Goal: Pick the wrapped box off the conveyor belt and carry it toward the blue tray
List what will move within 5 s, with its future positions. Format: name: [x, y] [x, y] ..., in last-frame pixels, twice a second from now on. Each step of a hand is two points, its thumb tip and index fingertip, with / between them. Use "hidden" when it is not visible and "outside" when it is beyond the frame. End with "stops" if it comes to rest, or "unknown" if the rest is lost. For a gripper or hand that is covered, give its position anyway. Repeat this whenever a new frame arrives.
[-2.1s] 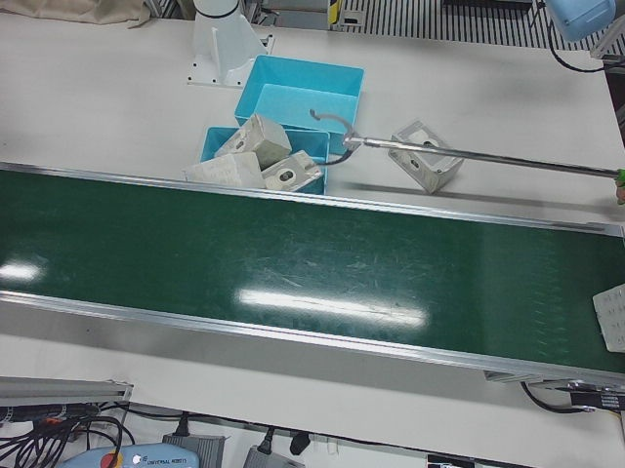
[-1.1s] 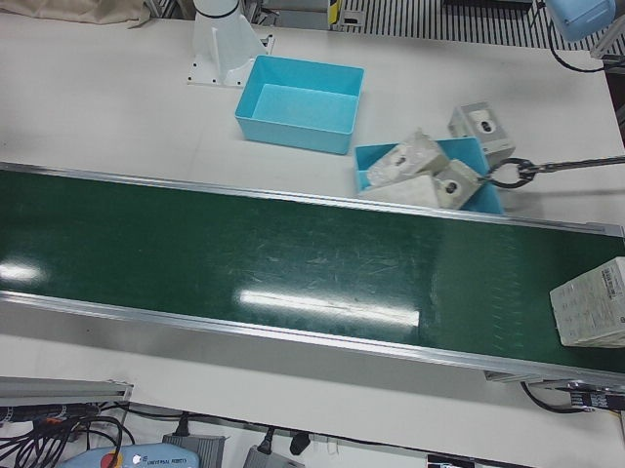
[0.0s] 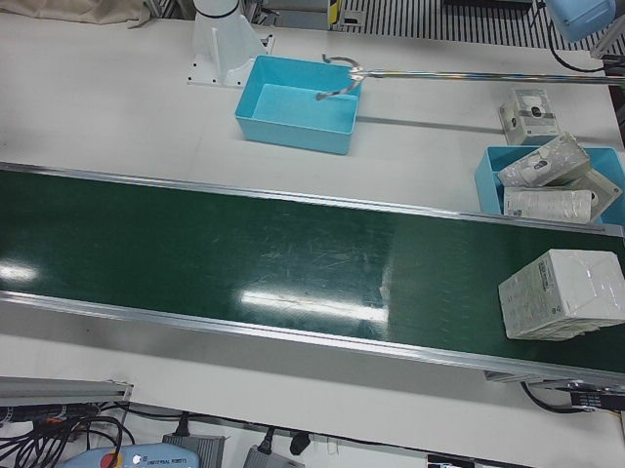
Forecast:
large wrapped white box: [564, 294] [539, 291] [514, 288] [489, 285] [461, 282] [434, 279] [408, 276] [382, 272] [354, 269] [326, 266] [298, 263]
light blue plastic tray: [553, 188] [553, 188] [553, 188] [555, 187] [572, 178] [592, 175] [591, 157] [540, 114] [480, 95] [464, 104] [448, 113]
blue plastic tray: [300, 103] [289, 128] [279, 153] [270, 175] stops
metal reacher with green handle: [498, 78] [501, 71] [505, 63] [507, 58] [495, 70] [488, 77] stops
small wrapped printed box: [545, 165] [545, 165] [545, 165] [548, 165] [574, 169] [590, 184] [588, 193] [551, 190] [484, 201] [446, 205] [409, 208]
small wrapped white box: [547, 207] [547, 207] [547, 207] [548, 207] [562, 211] [568, 213] [564, 216] [566, 219] [572, 219] hidden hidden
small cream printed box: [589, 194] [589, 194] [589, 194] [590, 192] [601, 171] [607, 160] hidden [623, 203] [623, 218] hidden hidden
human hand: outside outside outside outside outside outside outside outside [529, 90]/[535, 112] [481, 144]/[475, 150] [433, 198]/[416, 189]

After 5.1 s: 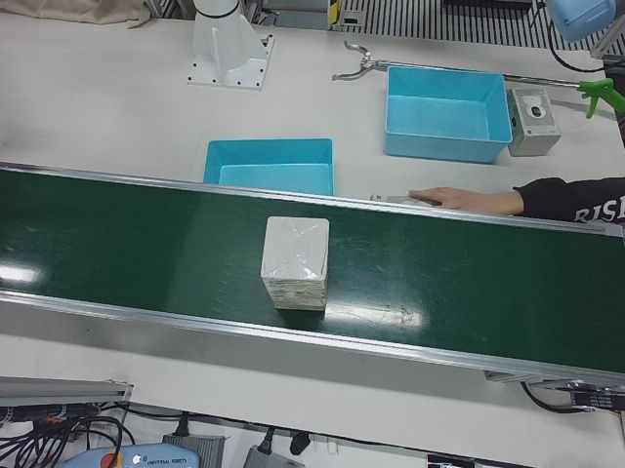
large wrapped white box: [295, 262] [270, 259] [246, 257] [221, 254] [196, 251] [172, 248] [148, 245] [125, 242] [102, 239] [80, 237] [57, 234]
light blue plastic tray: [446, 114] [446, 114] [446, 114] [446, 114] [446, 114] [446, 114] [446, 114] [426, 113] [408, 112] [397, 111] [387, 109]
metal reacher with green handle: [488, 77] [488, 77] [488, 77] [488, 77] [488, 77] [524, 68] [576, 56] [563, 69] [548, 81] [527, 88] [505, 96]
small wrapped printed box: [404, 209] [466, 209] [527, 209] [589, 210] [593, 215] stops
white five-fingered robot hand: outside outside outside outside outside outside [22, 159]/[14, 261] [37, 173]/[18, 266] [48, 185]/[23, 270] [34, 189]/[32, 279] [21, 193]/[41, 288]

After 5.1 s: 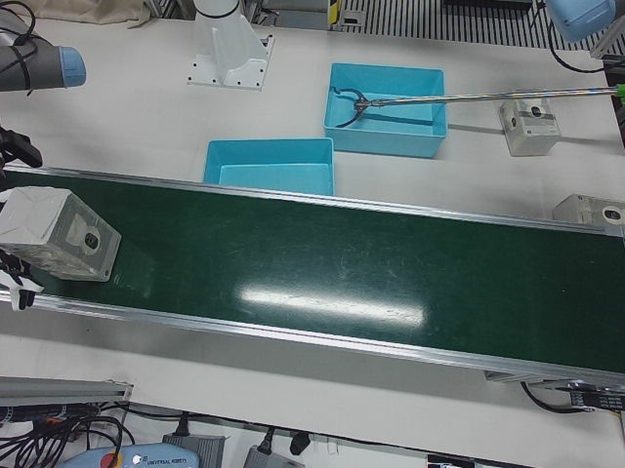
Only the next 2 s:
large wrapped white box: [55, 234] [62, 186] [68, 138] [135, 113] [198, 101]
light blue plastic tray: [386, 109] [350, 110] [313, 112] [290, 112] [276, 111]
metal reacher with green handle: [503, 97] [473, 104] [443, 111] [444, 92] [454, 72]
white five-fingered robot hand: [19, 193]/[42, 289] [38, 148]/[67, 235] [56, 102]/[93, 181] [123, 88]/[153, 150] [184, 86]/[206, 135]
human hand: outside outside [558, 130]/[545, 126] [575, 119]/[562, 117] [593, 108]/[579, 108]

